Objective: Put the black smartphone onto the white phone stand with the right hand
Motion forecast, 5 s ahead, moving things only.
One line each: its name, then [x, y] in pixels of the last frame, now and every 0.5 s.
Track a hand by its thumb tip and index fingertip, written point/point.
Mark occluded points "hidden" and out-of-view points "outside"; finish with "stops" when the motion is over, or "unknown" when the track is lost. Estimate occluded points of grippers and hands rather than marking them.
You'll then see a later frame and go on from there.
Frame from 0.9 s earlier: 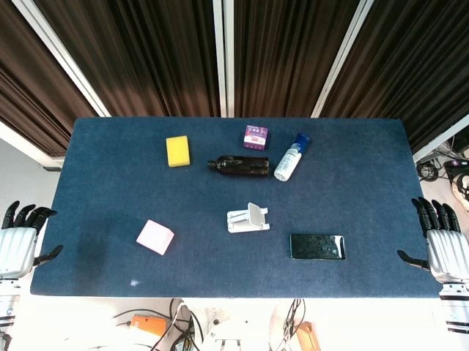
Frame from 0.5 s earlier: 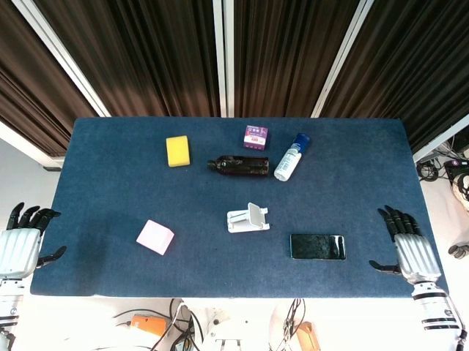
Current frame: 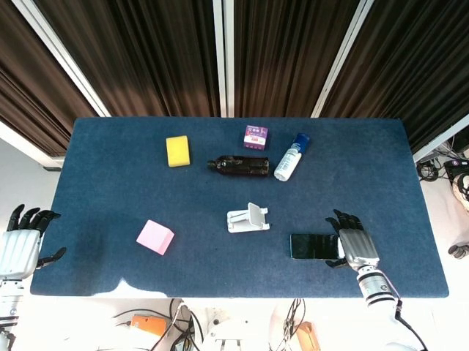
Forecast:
black smartphone: [317, 246] [317, 246] [317, 246] [312, 239] [300, 228] [276, 216] [256, 209] [255, 209] [254, 208] [253, 214] [252, 213]
right robot hand: [326, 263]/[326, 219] [306, 265]/[302, 228] [305, 262]/[302, 229] [299, 254]/[299, 223] [289, 243]/[288, 210] [268, 231]/[264, 198] [250, 224]/[245, 192] [249, 224]/[245, 192] [249, 221]/[244, 190] [254, 221]/[250, 179] [302, 214]/[301, 169]

